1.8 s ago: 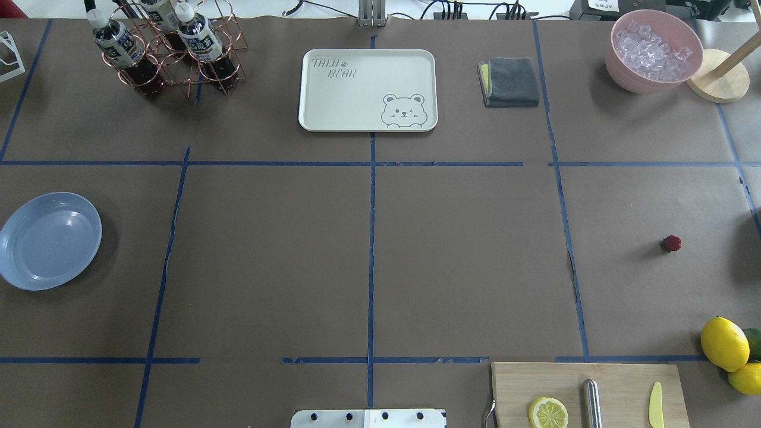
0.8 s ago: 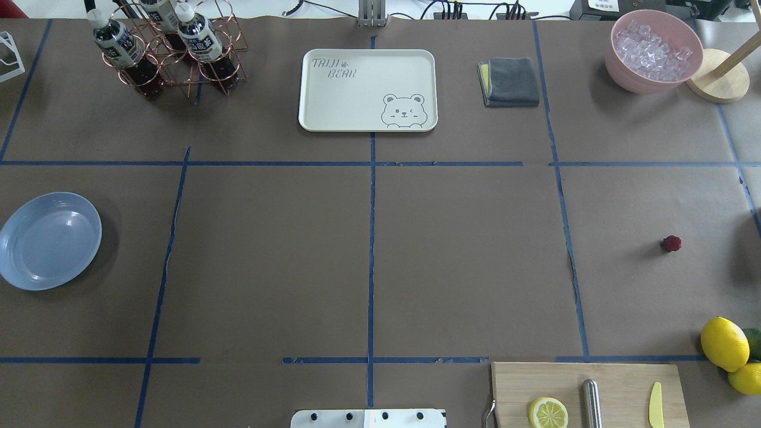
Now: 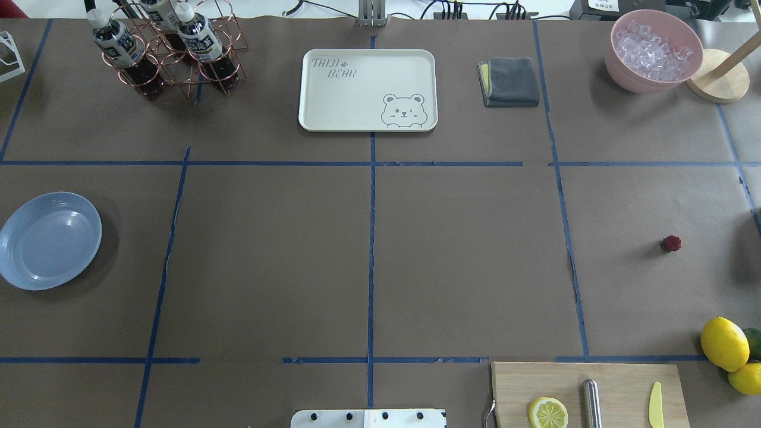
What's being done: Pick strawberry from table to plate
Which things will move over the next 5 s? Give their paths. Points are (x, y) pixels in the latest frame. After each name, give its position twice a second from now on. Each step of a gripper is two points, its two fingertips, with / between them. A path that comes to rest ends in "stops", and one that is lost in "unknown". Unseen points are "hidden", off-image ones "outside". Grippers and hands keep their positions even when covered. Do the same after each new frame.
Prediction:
blue plate: (50, 240) (50, 240) (50, 240) (50, 240) (66, 233) (93, 222) (128, 214) (209, 224) (289, 233) (364, 242) (369, 251)
robot's left gripper: outside outside outside outside/(8, 240) (7, 243)/(22, 248) (29, 240)/(30, 240) (93, 207)/(95, 207) (241, 203)/(243, 203) (312, 234)/(314, 233) (321, 248)/(323, 247) (318, 252)/(336, 251)

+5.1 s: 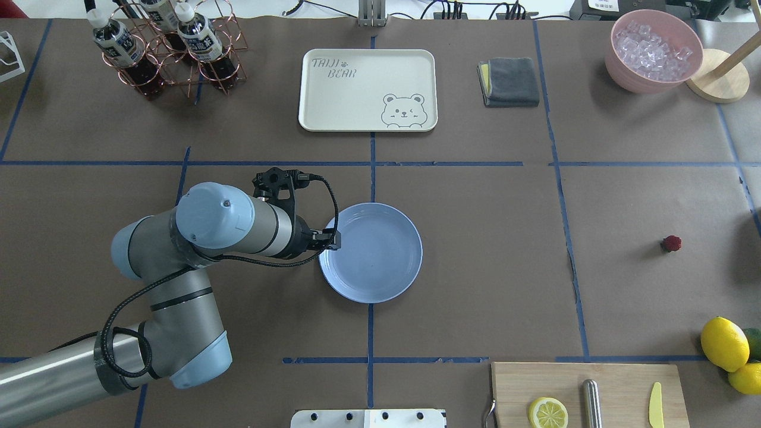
robot's left gripper: (313, 250)/(337, 249) (221, 173)/(264, 185) outside/(34, 89) outside outside outside outside stops
robot's right gripper: outside outside (722, 165)/(756, 151) (654, 180)/(697, 166) (633, 216)/(678, 202) (644, 242)/(686, 227) (659, 251)/(697, 234) (664, 246)/(696, 232) (664, 245)/(695, 232) (668, 242)/(683, 235) (638, 228)/(650, 223)

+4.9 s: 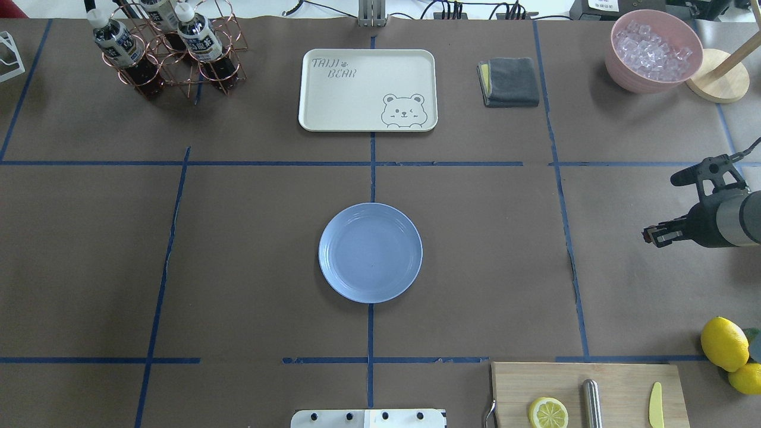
robot's right gripper: (647, 231)/(659, 226) (535, 203)/(548, 200) (423, 227)/(436, 226) (365, 249)/(378, 249) (367, 247)/(379, 246) (370, 243)/(382, 243) (360, 245)/(387, 244) (379, 196)/(427, 193) (543, 122)/(591, 110) (736, 132)/outside outside

